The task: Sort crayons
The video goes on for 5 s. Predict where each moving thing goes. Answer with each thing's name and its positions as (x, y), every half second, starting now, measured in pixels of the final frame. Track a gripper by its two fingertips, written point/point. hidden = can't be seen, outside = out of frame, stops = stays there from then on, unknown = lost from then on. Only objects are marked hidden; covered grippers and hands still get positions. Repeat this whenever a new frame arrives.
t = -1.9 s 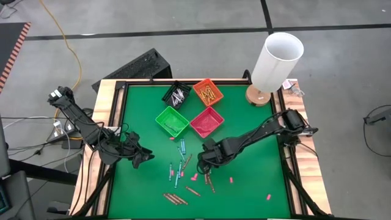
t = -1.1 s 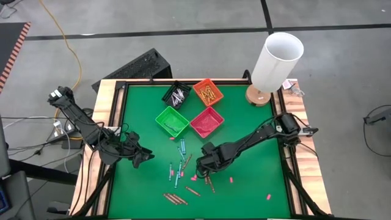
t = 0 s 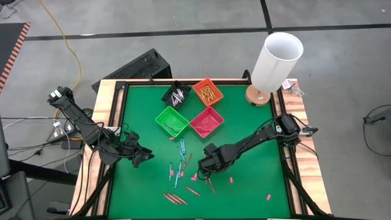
blue crayon: hidden hidden hidden hidden (185, 126) (184, 113) hidden hidden (173, 125) stops
robot's left gripper: (153, 152)/(154, 156) (153, 152)/(154, 157) (152, 152)/(154, 156) (153, 151)/(155, 155) (153, 150)/(155, 154) (153, 145)/(156, 149) (153, 143)/(156, 147) (153, 144)/(156, 148) stops
robot's right gripper: (213, 166)/(217, 164) (216, 166)/(216, 166) (213, 159)/(213, 159) (207, 153)/(207, 153) (187, 133)/(187, 133) (184, 111)/(184, 111) (173, 114)/(173, 114) (172, 121)/(172, 121) (172, 123)/(175, 119) (187, 138)/(191, 135) (181, 147)/(186, 145)

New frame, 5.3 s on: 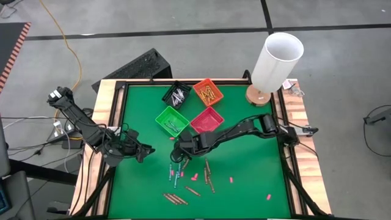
blue crayon: (180, 169) (179, 169) (178, 169) (178, 169) (178, 169) (178, 169) hidden (185, 161) hidden hidden hidden
reddish brown crayon: (187, 162) hidden hidden (187, 162) (187, 162) (187, 162) (191, 154) (194, 149) stops
pink eraser cap: (182, 174) (182, 174) (182, 174) (182, 174) (182, 174) (182, 174) (188, 165) (192, 159) (191, 160) hidden hidden
robot's left gripper: (152, 148)/(155, 151) (152, 148)/(155, 151) (153, 152)/(156, 156) (167, 159)/(167, 167) (175, 158)/(172, 166) (175, 160)/(172, 166) (172, 160)/(172, 161) (183, 157)/(183, 159) (188, 158)/(187, 161) (188, 158)/(185, 166) (183, 161)/(183, 163)
robot's right gripper: (181, 150)/(185, 147) (181, 148)/(185, 146) (176, 155)/(180, 150) (192, 145)/(195, 139) (201, 145)/(203, 139) (202, 148)/(204, 142) (203, 149)/(205, 143) (211, 153)/(213, 147) (221, 156)/(224, 150) stops

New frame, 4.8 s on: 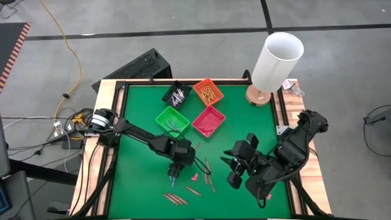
blue crayon: hidden hidden hidden (181, 131) (179, 125) (175, 117) (177, 114) (179, 114) (181, 109) hidden hidden
robot's left gripper: (185, 161)/(183, 166) (184, 161)/(184, 161) (190, 151)/(190, 151) (188, 129)/(188, 129) (184, 121)/(184, 121) (177, 113)/(177, 114) (178, 112)/(178, 112) (180, 111)/(180, 112) (180, 106)/(181, 111) (167, 100)/(172, 109) (156, 106)/(161, 113)
robot's right gripper: (221, 158)/(224, 151) (221, 157)/(224, 151) (228, 156)/(231, 150) (221, 141)/(226, 136) (187, 144)/(189, 137) (178, 130)/(183, 117) (174, 123)/(178, 108) (172, 117)/(174, 112) (175, 111)/(175, 110) (174, 102)/(174, 102) (170, 117)/(170, 116)

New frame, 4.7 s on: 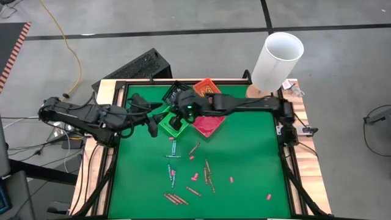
blue crayon: (173, 156) (173, 156) (173, 156) (173, 156) hidden hidden hidden hidden hidden (169, 108) (168, 106)
robot's left gripper: (163, 103)/(169, 111) (152, 109)/(158, 115) (151, 114)/(157, 121) (160, 131)/(163, 140) (181, 148)/(181, 158) (178, 154)/(178, 162) (174, 156)/(174, 158) (178, 153)/(178, 154) (188, 132)/(188, 132) (168, 101)/(169, 102) (169, 102)/(169, 103)
robot's right gripper: (170, 109)/(170, 108) (173, 118)/(173, 117) (175, 122)/(178, 118) (198, 101)/(201, 95) (219, 98)/(222, 92) (218, 111)/(220, 105) (214, 118)/(216, 112) (215, 124)/(217, 117) (216, 124)/(218, 116) (195, 123)/(197, 114) (174, 116)/(176, 107)

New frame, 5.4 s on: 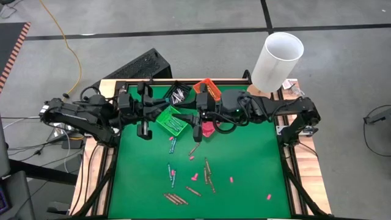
blue crayon: (169, 106) (174, 106) (174, 105) (178, 96) (183, 86) hidden (177, 119) stops
robot's left gripper: (169, 101)/(169, 101) (172, 101)/(172, 102) (174, 103)/(174, 104) (176, 97)/(177, 103) (175, 103)/(178, 110) (157, 114)/(161, 119) (154, 119)/(158, 124) (153, 139)/(157, 143) (169, 162)/(168, 170) (173, 165)/(169, 171) (173, 169)/(168, 174)
robot's right gripper: (173, 114)/(175, 105) (173, 113)/(174, 105) (174, 109)/(174, 108) (176, 100)/(176, 100) (180, 93)/(180, 93) (173, 116)/(173, 116) (174, 121)/(176, 119) (196, 98)/(199, 94) (218, 82)/(222, 78) (217, 98)/(221, 93) (217, 99)/(220, 94)

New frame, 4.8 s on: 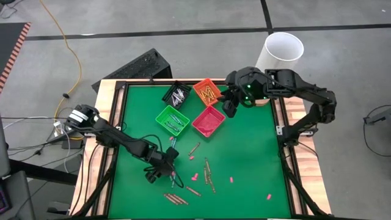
blue crayon: (170, 172) hidden hidden hidden (184, 118) (183, 114) (183, 114) (185, 105) (188, 92) hidden hidden
blue crayon: (173, 179) (179, 180) (186, 182) stops
pink eraser cap: (172, 173) hidden hidden (182, 159) stops
robot's left gripper: (172, 169)/(168, 174) (168, 171)/(167, 171) (173, 166)/(173, 166) (183, 140)/(183, 141) (185, 112)/(185, 112) (183, 112)/(183, 112) (183, 112)/(183, 112) (183, 108)/(184, 110) (178, 113)/(181, 119) (159, 127)/(162, 132) (153, 129)/(156, 134)
robot's right gripper: (217, 99)/(220, 94) (217, 99)/(220, 94) (217, 103)/(219, 98) (233, 112)/(235, 105) (207, 121)/(210, 113) (182, 117)/(183, 108) (178, 114)/(179, 107) (179, 105)/(179, 105) (187, 89)/(187, 89) (176, 107)/(176, 107) (173, 118)/(173, 118)

